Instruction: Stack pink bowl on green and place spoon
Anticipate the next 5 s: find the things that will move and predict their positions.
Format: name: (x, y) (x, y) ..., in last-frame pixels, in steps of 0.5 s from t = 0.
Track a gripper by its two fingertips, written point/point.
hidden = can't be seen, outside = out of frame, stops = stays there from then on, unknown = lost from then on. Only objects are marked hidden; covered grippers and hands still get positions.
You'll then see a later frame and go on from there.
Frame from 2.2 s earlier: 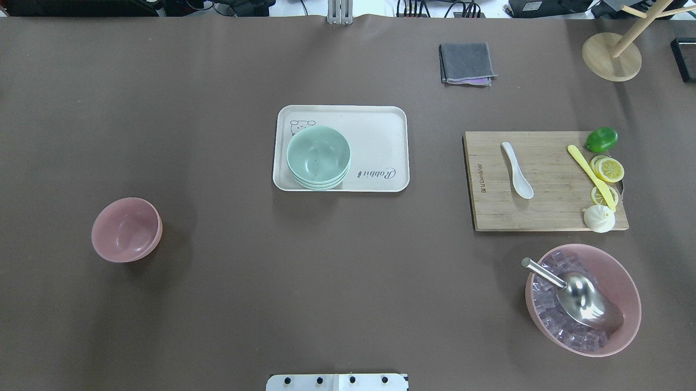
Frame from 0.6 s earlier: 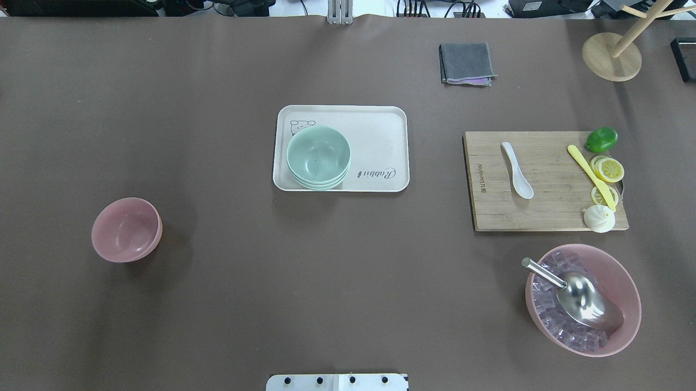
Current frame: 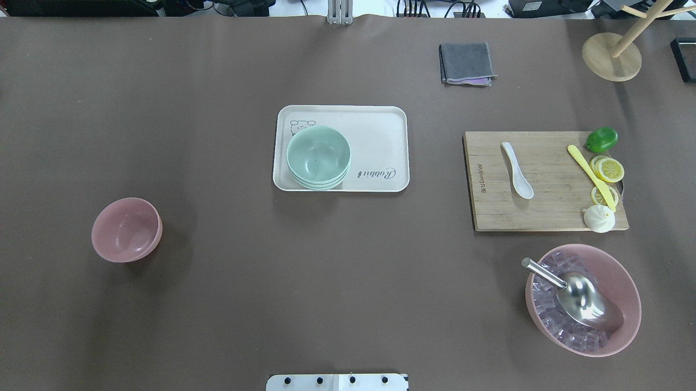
small pink bowl: (126, 230) (126, 230) (126, 230) (126, 230) (126, 230) (126, 230) (126, 230) (126, 230) (126, 230) (127, 230) (119, 210)
robot's left gripper: outside outside outside outside outside (22, 195)/(64, 188) (58, 225)/(98, 220) (77, 235)/(111, 232) (86, 236)/(109, 233) (94, 236)/(102, 235) (90, 222)/(91, 222)

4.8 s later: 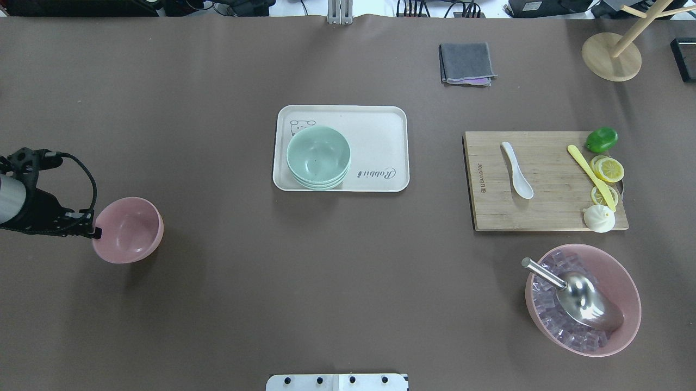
small pink bowl: (127, 230) (111, 169) (128, 120) (145, 97) (148, 95) (148, 95) (148, 95) (148, 95) (180, 82) (262, 116) (289, 132)
white soup spoon: (519, 173) (519, 173) (519, 173) (519, 173) (519, 173) (519, 173) (519, 173) (520, 173) (527, 146) (529, 117) (524, 111)
robot's left gripper: (97, 233)/(99, 233) (77, 177)/(79, 177) (98, 127)/(100, 126) (112, 111)/(113, 111) (115, 109)/(116, 108) (114, 109)/(116, 108) (114, 109)/(116, 108) (114, 109)/(116, 108) (147, 98)/(149, 97) (233, 129)/(235, 128) (269, 153)/(270, 152)
robot's right gripper: outside (690, 126)/outside (582, 115)/(623, 108) (521, 134)/(559, 126) (501, 157)/(535, 149) (503, 164)/(529, 158) (505, 164)/(524, 160) (510, 162)/(516, 160) (515, 133)/(522, 132) (520, 98)/(527, 98) (513, 86)/(520, 86)

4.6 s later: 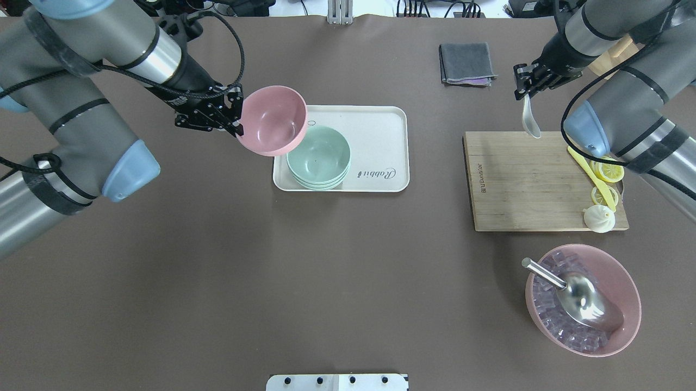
small pink bowl: (272, 121) (291, 134) (310, 147) (313, 150) stops
white soup spoon: (530, 114) (524, 110) (518, 106) (517, 105) (515, 106) (515, 106) (505, 104) (495, 102) (430, 108) (363, 122) (328, 136)
robot's left gripper: (239, 132)/(241, 132) (272, 155)/(274, 154) (282, 159)/(283, 158) (283, 158)/(285, 157) (284, 157)/(286, 156) (287, 154)/(288, 154) (280, 153)/(292, 149) (259, 138)/(295, 126) (152, 77)/(188, 57) (28, 59)/(66, 48) outside/(39, 62)
robot's right gripper: (519, 96)/(526, 96) (512, 86)/(519, 86) (508, 86)/(515, 86) (507, 86)/(514, 86) (506, 86)/(513, 86) (506, 87)/(513, 87) (506, 87)/(513, 87) (500, 86)/(507, 86) (429, 85)/(437, 87) (343, 100)/(351, 102) (327, 114)/(334, 116)

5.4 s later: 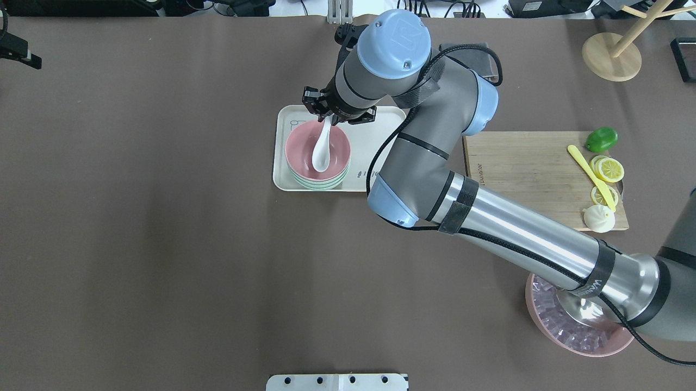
robot's left gripper: outside/(38, 64) outside/(35, 69) outside/(2, 87) outside outside outside outside outside outside stops
robot's right gripper: (321, 117)/(334, 121) (309, 114)/(348, 125) (388, 98)/(431, 103) (591, 97)/(636, 89) outside outside outside outside outside stops

